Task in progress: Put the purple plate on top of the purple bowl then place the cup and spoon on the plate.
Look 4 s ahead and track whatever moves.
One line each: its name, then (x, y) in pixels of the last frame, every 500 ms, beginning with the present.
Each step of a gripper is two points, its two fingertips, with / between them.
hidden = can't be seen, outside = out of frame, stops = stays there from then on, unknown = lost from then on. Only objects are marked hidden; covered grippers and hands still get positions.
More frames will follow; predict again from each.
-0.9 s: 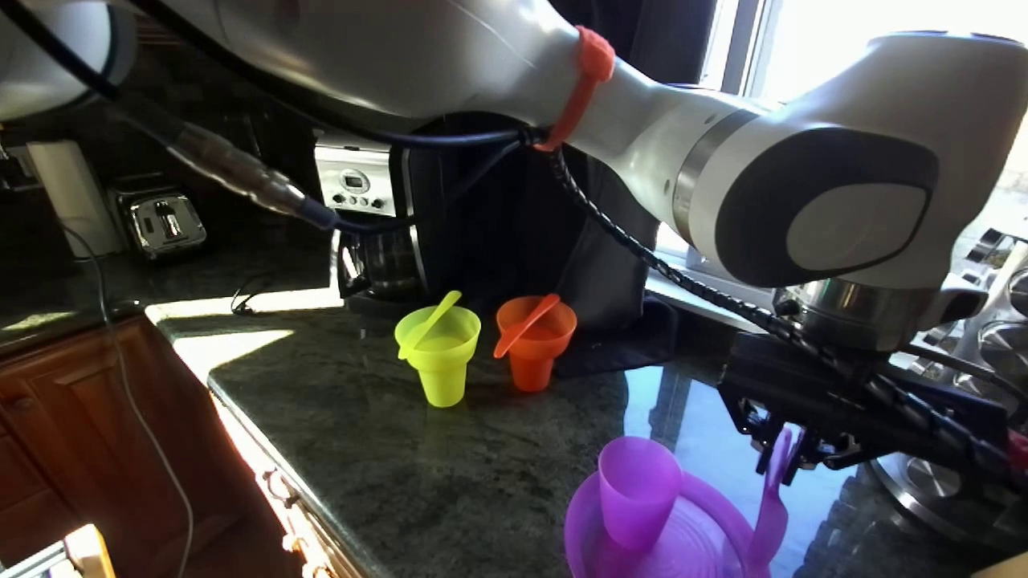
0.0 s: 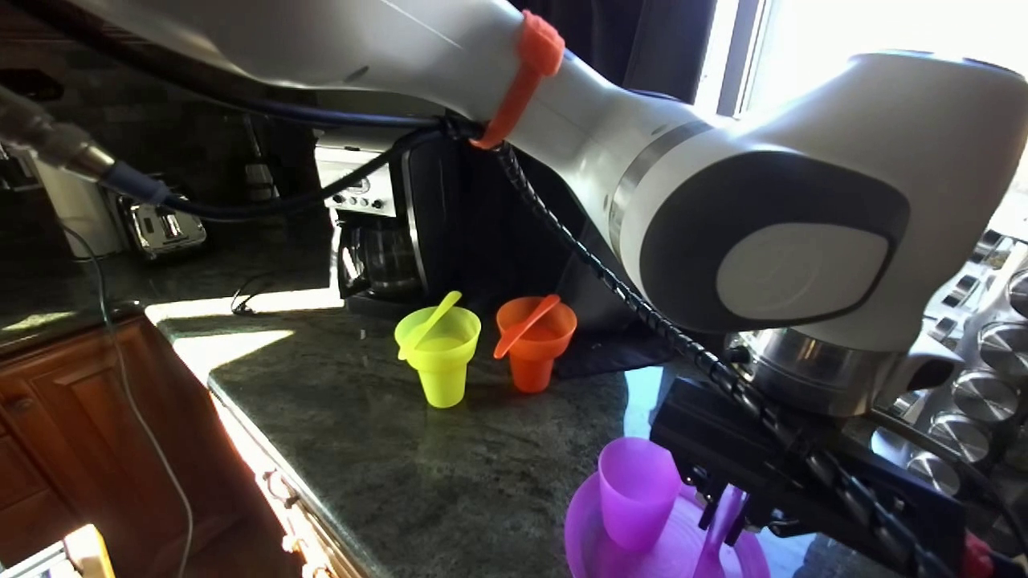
purple plastic spoon: (707, 565) (704, 566) (701, 567) (698, 566) (694, 565) (682, 561) stops
gripper: (729, 539)/(709, 527) (724, 546)/(705, 534) (727, 537)/(708, 526) (720, 535)/(702, 524) (727, 542)/(695, 522) (802, 565)/(706, 511) (840, 555)/(723, 493) (817, 495)/(700, 436) (783, 473)/(668, 415)

